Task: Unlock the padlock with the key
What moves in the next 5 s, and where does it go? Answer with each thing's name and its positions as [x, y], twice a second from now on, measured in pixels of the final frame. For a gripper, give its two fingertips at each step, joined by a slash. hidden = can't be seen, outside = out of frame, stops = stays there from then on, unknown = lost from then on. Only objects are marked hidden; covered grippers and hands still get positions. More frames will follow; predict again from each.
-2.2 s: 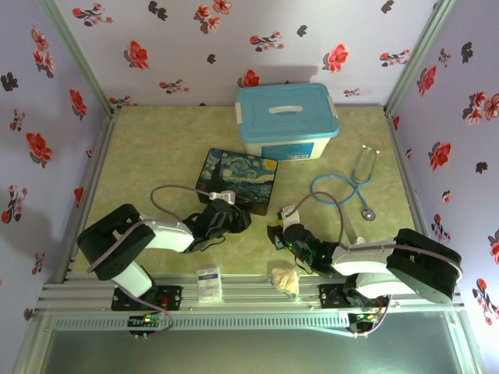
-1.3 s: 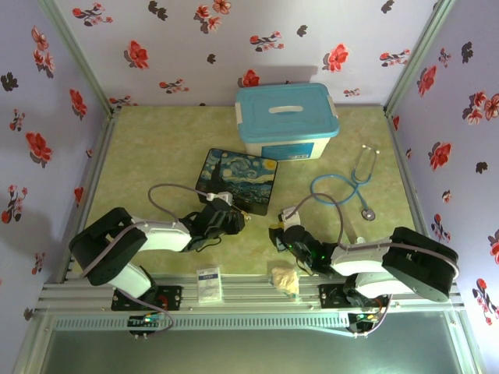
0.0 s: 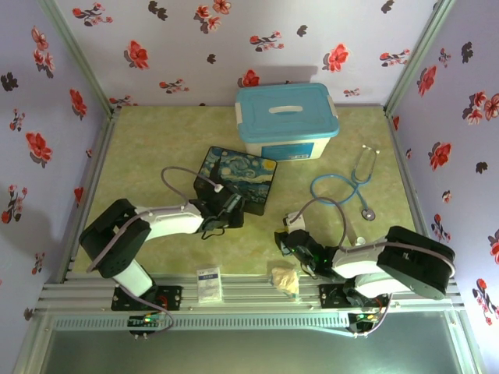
Starry Night tin box: [235, 180] [232, 182] [230, 182] [230, 182] [228, 182] [226, 180] [225, 180] [233, 183] [239, 186] stops
brass padlock: hidden hidden hidden hidden hidden [206, 211] [206, 211] [212, 215] [217, 217] [217, 217] hidden
robot's left gripper: [235, 217]/[240, 217] [217, 222]/[222, 222] [208, 218]/[214, 220] [211, 221]/[221, 224] [190, 202]/[212, 200] [173, 181]/[195, 175] [183, 162]/[200, 158] [192, 175]/[207, 172] [200, 183]/[214, 179] [189, 182]/[205, 176] [185, 186]/[202, 179]
robot's right gripper: [278, 230]/[285, 228] [264, 213]/[271, 211] [262, 217]/[270, 215] [262, 218]/[269, 216] [242, 217]/[253, 214] [232, 219]/[244, 218] [258, 217]/[269, 218] [228, 237]/[238, 234] [229, 224]/[240, 223] [216, 217]/[229, 217] [213, 216]/[226, 216]

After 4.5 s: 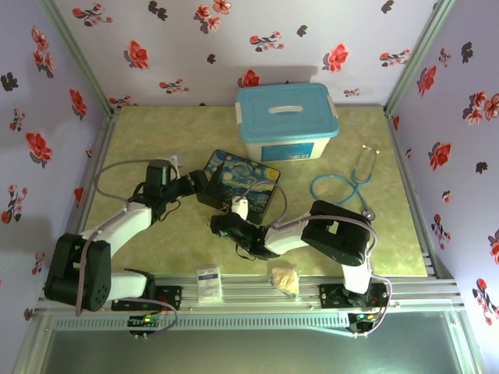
Starry Night tin box: [239, 186] [239, 186] [240, 187] [243, 189] [243, 189] [244, 188] [245, 187] [245, 186] [248, 189] [252, 191] [253, 191]
brass padlock: [217, 217] hidden hidden [225, 217] [225, 217] hidden hidden [233, 214] hidden hidden hidden
small key: [209, 225] hidden hidden [218, 219] [218, 219] hidden hidden [224, 217] hidden hidden hidden
robot's left gripper: [189, 182]/[205, 176] [185, 186]/[202, 179] [187, 183]/[203, 177] [194, 182]/[210, 176] [206, 186]/[222, 182] [203, 186]/[219, 182] [204, 185]/[221, 181] [206, 185]/[221, 181] [212, 194]/[223, 191] [213, 199]/[225, 196] [211, 200]/[224, 197]
robot's right gripper: [216, 217]/[229, 217] [213, 216]/[226, 216] [213, 214]/[217, 214] [231, 222]/[233, 222] [242, 226]/[254, 226] [218, 217]/[237, 215] [228, 217]/[245, 217] [247, 222]/[267, 221] [227, 216]/[253, 215] [234, 217]/[259, 218] [235, 220]/[257, 219]

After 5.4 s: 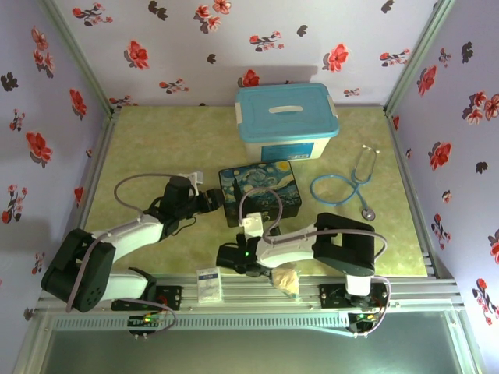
Starry Night tin box: [260, 192] [260, 192] [260, 192] [260, 191] [262, 190] [263, 188] [265, 187] [266, 186] [268, 186] [271, 186] [274, 187]
brass padlock: hidden [258, 226] [257, 226] [257, 225] [258, 223] [259, 222] [260, 220] [263, 219] [267, 218] [274, 216] [280, 215]
small key: hidden [249, 233] hidden hidden hidden hidden hidden hidden [256, 226] [262, 224] [268, 221]
robot's left gripper: [211, 198]/[224, 195] [211, 197]/[224, 194] [215, 197]/[228, 194] [216, 197]/[229, 194] [217, 195]/[230, 192] [225, 188]/[239, 187] [226, 186]/[239, 185] [228, 185]/[240, 185] stops
robot's right gripper: [251, 232]/[273, 228] [261, 237]/[287, 235] [254, 224]/[276, 225] [253, 226]/[270, 228] [256, 226]/[261, 227] [256, 225]/[259, 226] [256, 221]/[258, 222] [262, 221]/[262, 223] [263, 216]/[263, 218] [267, 215]/[267, 217] [281, 215]/[281, 217]

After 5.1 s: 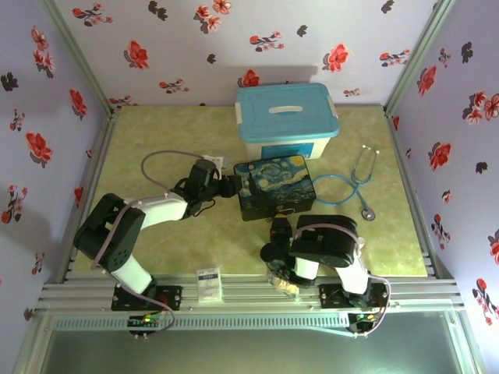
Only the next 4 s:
brass padlock: [281, 215] [292, 214] [301, 216] [308, 224] [315, 233] stops
small key: [269, 221] [279, 219] [289, 224] [299, 234] [310, 243] [314, 245] stops
robot's left gripper: [228, 180]/[239, 181] [228, 179]/[238, 179] [225, 176]/[236, 176] [222, 177]/[234, 176] [217, 183]/[232, 182] [197, 171]/[215, 167] [164, 175]/[187, 167] [129, 192]/[157, 185] [128, 178]/[156, 172]
robot's right gripper: [282, 214]/[282, 216] [293, 211]/[293, 213] [302, 212]/[303, 214] [314, 227]/[316, 229] [315, 234]/[317, 236] [316, 233]/[324, 239] [318, 218]/[340, 233] [347, 186]/[374, 195] [344, 177]/[369, 185]

